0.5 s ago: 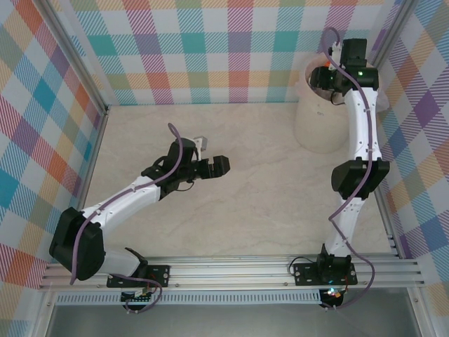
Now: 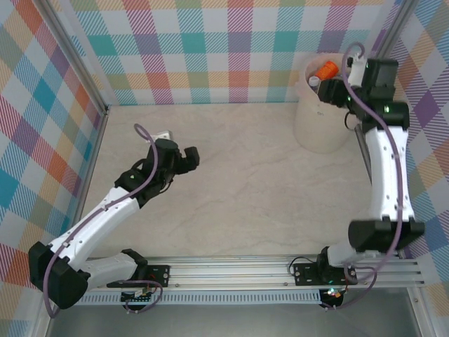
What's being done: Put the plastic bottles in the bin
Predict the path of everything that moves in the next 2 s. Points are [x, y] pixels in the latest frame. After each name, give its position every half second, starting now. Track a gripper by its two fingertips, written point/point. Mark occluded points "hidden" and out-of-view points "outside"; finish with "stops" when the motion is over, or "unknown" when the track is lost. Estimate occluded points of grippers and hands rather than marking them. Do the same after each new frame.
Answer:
robot's left gripper: [165, 158]/[191, 152] [119, 163]/[145, 150] [100, 182]/[125, 167] [112, 179]/[135, 167] [132, 167]/[155, 161]
robot's right gripper: [323, 87]/[342, 90] [317, 135]/[342, 144] [317, 163]/[339, 173] [306, 163]/[330, 168] [297, 161]/[320, 162]

